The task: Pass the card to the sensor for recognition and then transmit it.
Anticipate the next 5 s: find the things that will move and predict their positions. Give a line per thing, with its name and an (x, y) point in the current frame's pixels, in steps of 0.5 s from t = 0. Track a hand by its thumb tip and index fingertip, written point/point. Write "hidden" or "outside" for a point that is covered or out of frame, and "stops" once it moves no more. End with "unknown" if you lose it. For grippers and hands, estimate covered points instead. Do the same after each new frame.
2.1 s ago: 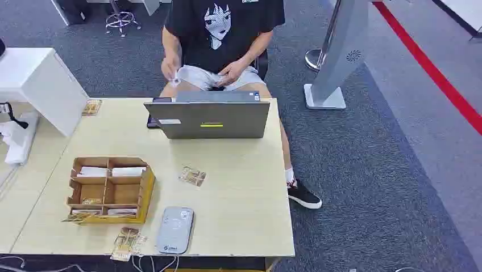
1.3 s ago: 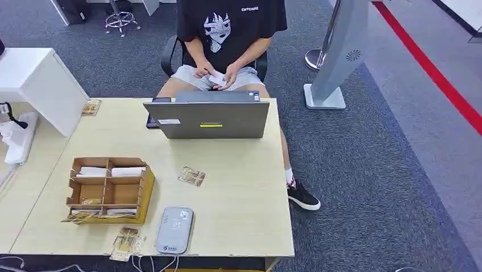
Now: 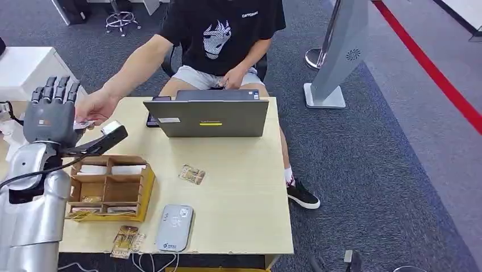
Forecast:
white ID card: (81, 125) (72, 114) hidden (100, 175) (160, 216) (177, 220) (178, 221) (177, 224) (172, 230) (166, 236) (158, 237)
left robot hand: (81, 128)/(78, 82) (74, 117)/(73, 104) (78, 126)/(76, 113) (103, 173)/(99, 166) (162, 206)/(152, 204) (186, 208)/(177, 201) (187, 208)/(179, 202) (185, 211)/(178, 205) (179, 220)/(173, 213) (172, 228)/(167, 221) (163, 225)/(157, 220)
human hand on the left: (80, 119)/(78, 124) (74, 110)/(77, 116) (111, 104)/(118, 112) (116, 107)/(120, 116) (143, 115)/(141, 122) (146, 113)/(143, 121) (150, 108)/(141, 121) (155, 104)/(141, 119) (162, 102)/(144, 115) (168, 99)/(148, 111) (168, 99)/(147, 113)

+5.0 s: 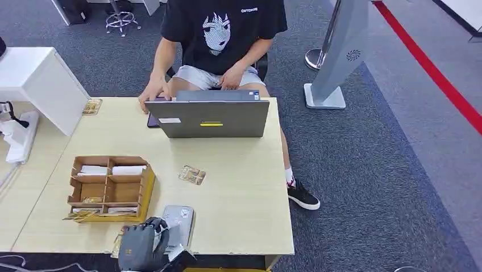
white ID card: (158, 237) (96, 206) (72, 192) (50, 139) (54, 112) (84, 101) (89, 106) stops
gold printed card: (78, 217) hidden hidden (78, 217) (78, 217) (78, 217) (78, 217) (78, 217) (79, 215) (82, 211) (84, 206)
left robot hand: (163, 225)/(157, 220) (88, 204)/(78, 208) (65, 189)/(51, 197) (52, 137)/(45, 131) (58, 129)/(47, 108) (67, 145)/(37, 102) (71, 217)/(67, 172) (76, 232)/(79, 188) (79, 227)/(81, 189) (79, 218)/(81, 194) (79, 210)/(81, 200)
human hand on the left: (168, 99)/(147, 113) (126, 92)/(121, 97) (78, 131)/(86, 141) (54, 132)/(60, 143) (45, 104)/(53, 111) (85, 92)/(81, 96) (98, 99)/(91, 102) (132, 99)/(120, 111) (156, 98)/(140, 117) (158, 98)/(141, 119) (159, 98)/(142, 121)
human hand on the right: (220, 81)/(222, 89) (221, 82)/(224, 89) (224, 85)/(227, 91) (227, 84)/(230, 91) (224, 85)/(227, 91) (221, 85)/(224, 91) (221, 85)/(224, 91) (226, 86)/(229, 91) (229, 86)/(233, 92) stops

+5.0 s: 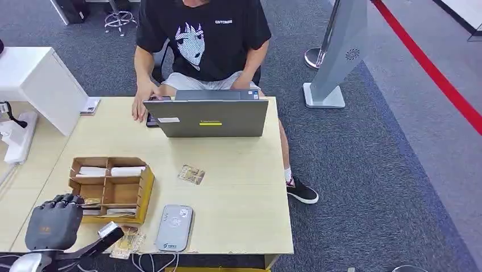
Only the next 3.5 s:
gold printed card: (84, 206) (82, 200) hidden hidden hidden (184, 68) (206, 72) (213, 78)
left robot hand: (79, 210)/(81, 200) (73, 193)/(74, 185) (64, 165)/(64, 157) (63, 159)/(60, 138) (62, 153)/(55, 118) (58, 155)/(40, 113) (53, 162)/(22, 122) outside
human hand on the left: (159, 98)/(142, 121) (157, 99)/(140, 122) (153, 101)/(139, 121) (158, 90)/(148, 105) (163, 79)/(158, 88) (164, 75)/(160, 83) (161, 86)/(149, 99) (160, 95)/(143, 113)
human hand on the right: (231, 86)/(235, 92) (231, 86)/(235, 92) (232, 86)/(236, 92) (227, 86)/(231, 91) (222, 85)/(226, 90) (212, 79)/(214, 85) (207, 72)/(206, 80) (214, 73)/(213, 82)

